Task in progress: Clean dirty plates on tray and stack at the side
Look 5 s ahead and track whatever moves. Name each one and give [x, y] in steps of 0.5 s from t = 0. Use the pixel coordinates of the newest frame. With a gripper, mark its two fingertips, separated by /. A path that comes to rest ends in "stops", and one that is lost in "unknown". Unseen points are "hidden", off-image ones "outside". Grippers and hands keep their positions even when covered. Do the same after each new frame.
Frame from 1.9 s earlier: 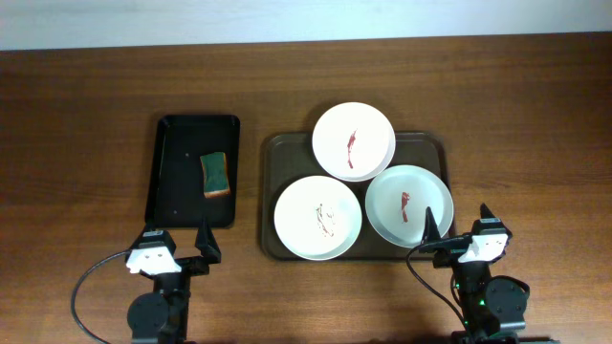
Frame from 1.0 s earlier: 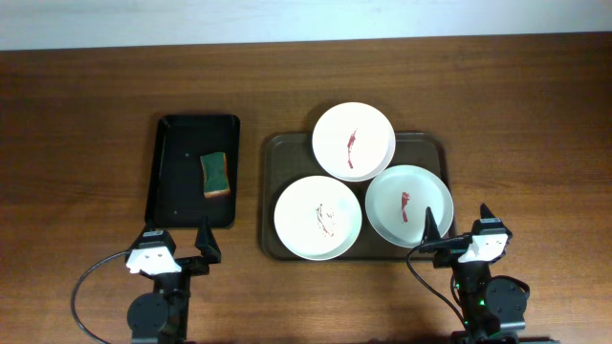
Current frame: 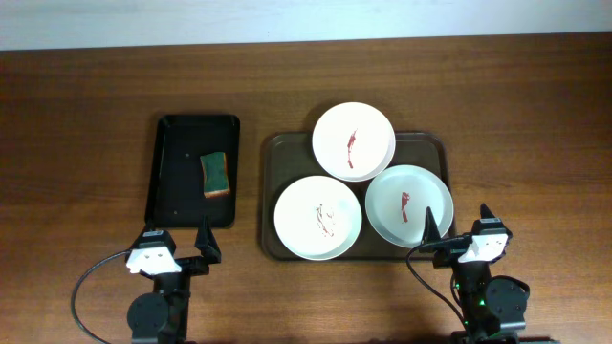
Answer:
green and orange sponge: [215, 175] [215, 175] [215, 175] [215, 175] [215, 175] [215, 175] [215, 175] [215, 177] [214, 179] [209, 164] [196, 123]
robot's left gripper: [149, 222]/[199, 214] [158, 232]/[206, 223] [154, 213]/[208, 214] [159, 193]/[213, 196] [175, 147]/[223, 146] [195, 164]/[228, 162] [200, 174]/[226, 173] [212, 176]/[212, 176] [211, 179]/[211, 179] [212, 178]/[212, 178] [195, 124]/[195, 124]
robot's right gripper: [430, 210]/[480, 206] [425, 220]/[472, 218] [418, 227]/[464, 225] [411, 210]/[457, 211] [392, 219]/[424, 222] [353, 233]/[381, 236] [348, 234]/[376, 236] [348, 234]/[377, 237] [356, 230]/[373, 232] [354, 233]/[355, 234] [354, 224]/[354, 224]

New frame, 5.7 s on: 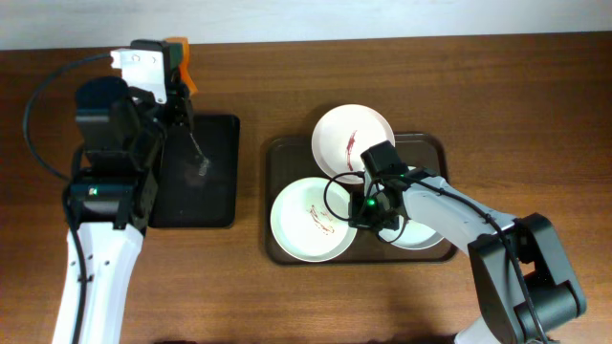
green and orange sponge: [178, 66] [173, 60] [172, 58] [171, 59] [184, 101] [208, 168] [215, 185] [228, 193] [239, 201] [240, 211] [242, 212]
black water tray: [194, 171] [194, 171] [194, 171] [194, 171] [194, 171] [194, 171] [194, 171] [200, 173] [206, 174] [210, 177] [214, 182]
robot's left gripper: [169, 68]/[169, 68] [163, 62]/[163, 62] [163, 62]/[163, 62] [162, 62]/[162, 62] [183, 102]/[183, 102] [206, 167]/[206, 167] [214, 185]/[214, 185] [237, 188]/[237, 188] [242, 202]/[242, 202] [242, 215]/[242, 215] [244, 221]/[244, 221]

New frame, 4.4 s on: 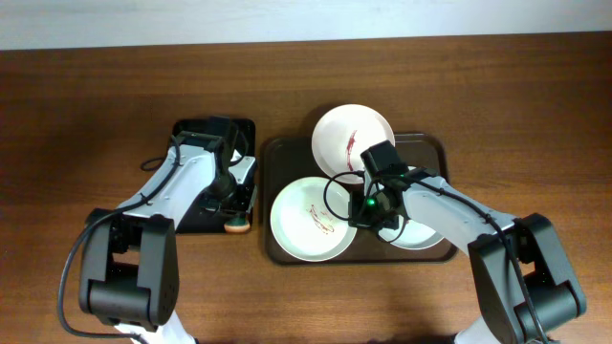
green and orange sponge: [240, 210] [242, 216] [245, 194] [263, 169] [314, 188] [329, 219] [332, 229] [327, 220] [314, 207] [299, 190] [300, 193]
robot's left gripper: [241, 214]/[241, 214] [243, 221]/[243, 221] [247, 195]/[247, 195] [267, 169]/[267, 169] [318, 183]/[318, 183] [325, 221]/[325, 221] [334, 231]/[334, 231] [323, 212]/[323, 212] [309, 205]/[309, 205] [297, 188]/[297, 188] [301, 196]/[301, 196]

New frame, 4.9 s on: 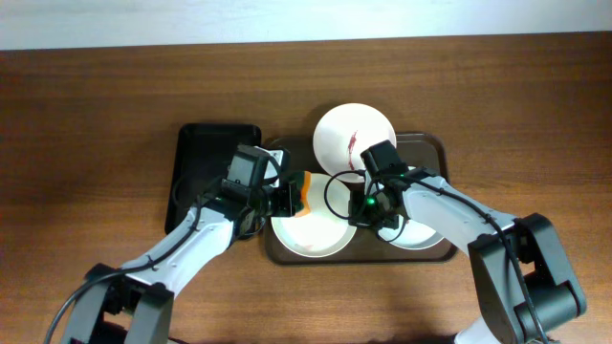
green and orange sponge: [299, 193] [301, 193] [303, 193] [273, 182] [238, 186] [232, 193] stops
cream white plate: [315, 215] [315, 217] [315, 219] [315, 219] [319, 216] [345, 196] [352, 187] [352, 177] [352, 172] stops
robot's left gripper: [297, 193]/[297, 193] [318, 210]/[318, 210] [301, 192]/[301, 192] [276, 186]/[276, 186] [225, 185]/[225, 185] [227, 195]/[227, 195] [207, 183]/[248, 188] [207, 180]/[248, 186] [228, 186]/[230, 186] [226, 194]/[231, 195] [209, 173]/[250, 178]
robot's right gripper: [354, 222]/[355, 222] [355, 223]/[355, 223] [354, 223]/[356, 224] [354, 223]/[355, 223] [356, 220]/[357, 220] [390, 196]/[390, 196] [393, 175]/[393, 175] [389, 166]/[389, 166] stops

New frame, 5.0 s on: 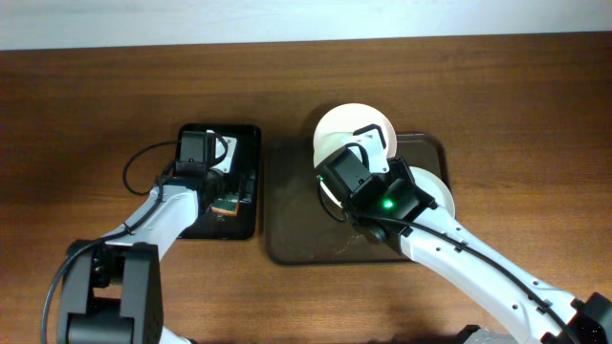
green and orange sponge: [229, 195] [229, 194] [229, 187] stops
cream white plate: [352, 172] [352, 172] [378, 149] [468, 142] [523, 171] [509, 177] stops
pale blue plate: [410, 208] [410, 208] [410, 208] [410, 208] [410, 208] [410, 208] [410, 208] [405, 212] [399, 218] [378, 223] [341, 217]
robot's left gripper: [209, 173]/[250, 178] [235, 177]/[235, 177] [211, 174]/[251, 174] [203, 179]/[246, 179] [202, 190]/[246, 190] [202, 192]/[245, 192] [202, 192]/[245, 192] [202, 192]/[245, 192] [202, 192]/[245, 192] [202, 192]/[245, 192] [202, 179]/[246, 180]
robot's right gripper: [390, 165]/[391, 165] [391, 165]/[391, 165] [398, 159]/[399, 159] [517, 162]/[517, 162] [550, 202]/[550, 202] [506, 192]/[522, 210] [457, 217]/[476, 227] [437, 233]/[446, 237] [433, 238]/[433, 238] [428, 237]/[429, 237] [370, 214]/[370, 214]

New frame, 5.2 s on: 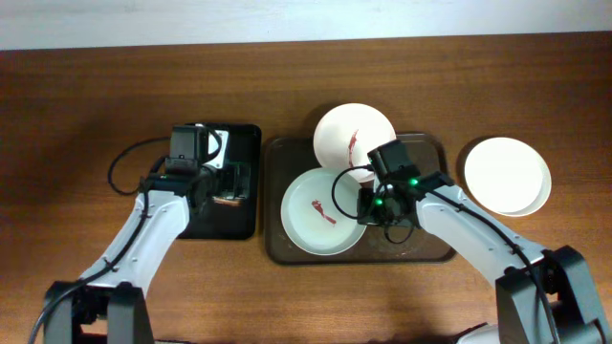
green and orange sponge: [229, 183] [232, 184] [236, 171] [235, 153] [220, 121] [206, 109] [199, 103] [196, 101] [202, 108] [213, 118] [228, 168]
robot's left gripper: [201, 170]/[245, 174] [227, 184]/[227, 184] [235, 186]/[235, 186] [226, 156]/[226, 156] [209, 128]/[209, 128] [196, 111]/[196, 111] [188, 104]/[188, 104] [188, 104]/[188, 104] [188, 104]/[188, 104] [205, 127]/[205, 127] [221, 169]/[221, 169]

